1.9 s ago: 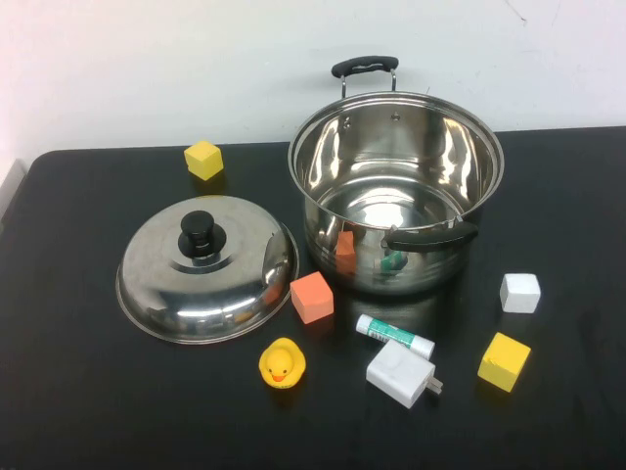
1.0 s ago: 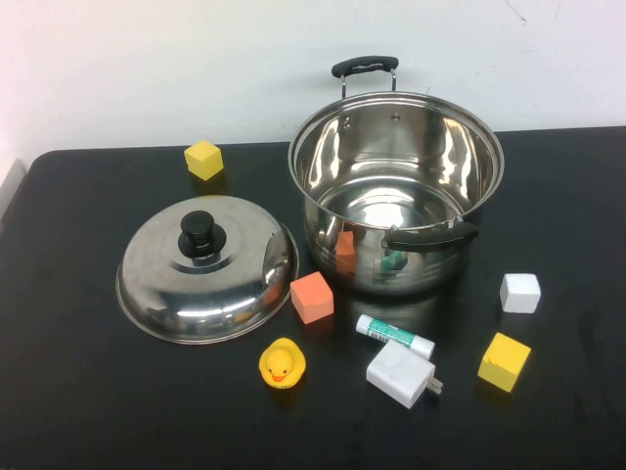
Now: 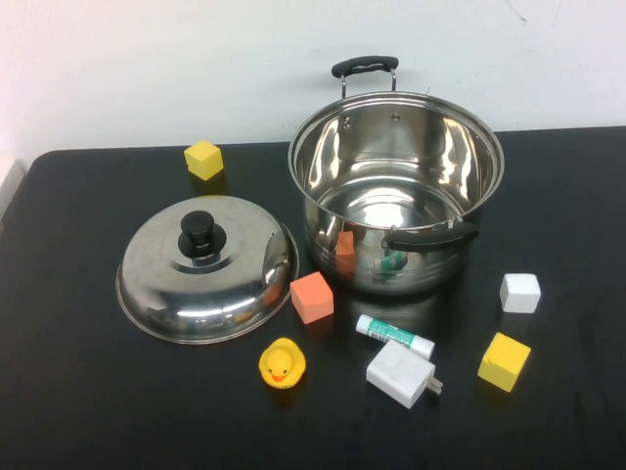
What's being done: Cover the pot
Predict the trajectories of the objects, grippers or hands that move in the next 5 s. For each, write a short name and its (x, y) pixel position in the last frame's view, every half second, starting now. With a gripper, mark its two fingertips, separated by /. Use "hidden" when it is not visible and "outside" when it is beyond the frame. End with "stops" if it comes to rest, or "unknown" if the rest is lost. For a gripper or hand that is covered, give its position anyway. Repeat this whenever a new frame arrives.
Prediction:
steel lid with black knob: (207, 268) (207, 268) (207, 268) (207, 268) (207, 268) (205, 269) (203, 270) (196, 227) (184, 117) (361, 118) (389, 141)
robot's left gripper: outside outside outside outside (126, 181)/(167, 192) (166, 185)/(220, 195) (192, 204)/(218, 207) (166, 180)/(196, 187) (183, 36)/(219, 42) (364, 43)/(397, 48) (416, 86)/(448, 92)

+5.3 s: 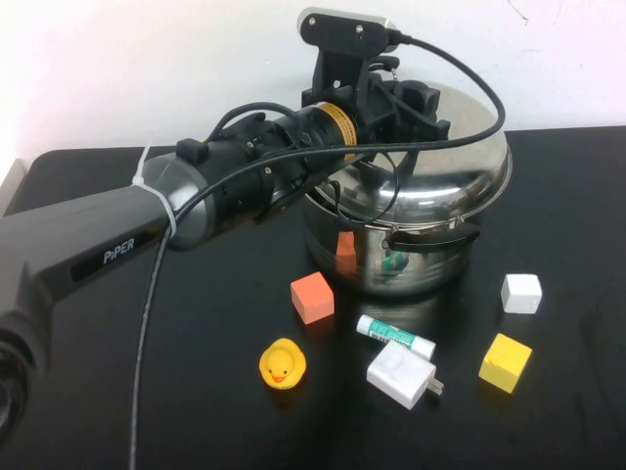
steel lid with black knob: (406, 155) (400, 150) (394, 145) (381, 142) (377, 137) (386, 136) (391, 144) (397, 148) (401, 150) stops
steel pot with black handles: (395, 189) (394, 187) (393, 185) (385, 180) (381, 177) (383, 177) (388, 177) (394, 178) (398, 181) stops
robot's left gripper: (419, 86)/(450, 91) (406, 86)/(437, 91) (404, 87)/(435, 92) (387, 74)/(418, 78) (396, 65)/(428, 68) (396, 67)/(427, 71) (404, 79)/(435, 83) (408, 82)/(439, 85) (415, 92)/(445, 96) (412, 91)/(458, 105) (390, 35)/(443, 50)

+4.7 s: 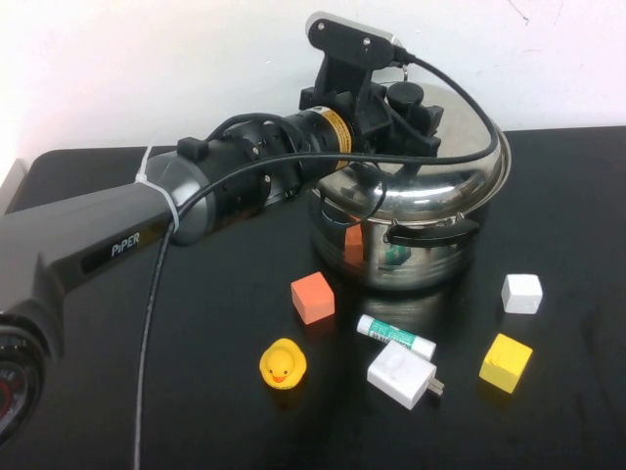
robot's left gripper: (409, 91)/(458, 106) outside outside outside (15, 392)/(15, 392) (23, 402)/(23, 402) (1, 420)/(1, 420) (3, 463)/(3, 463) outside outside outside

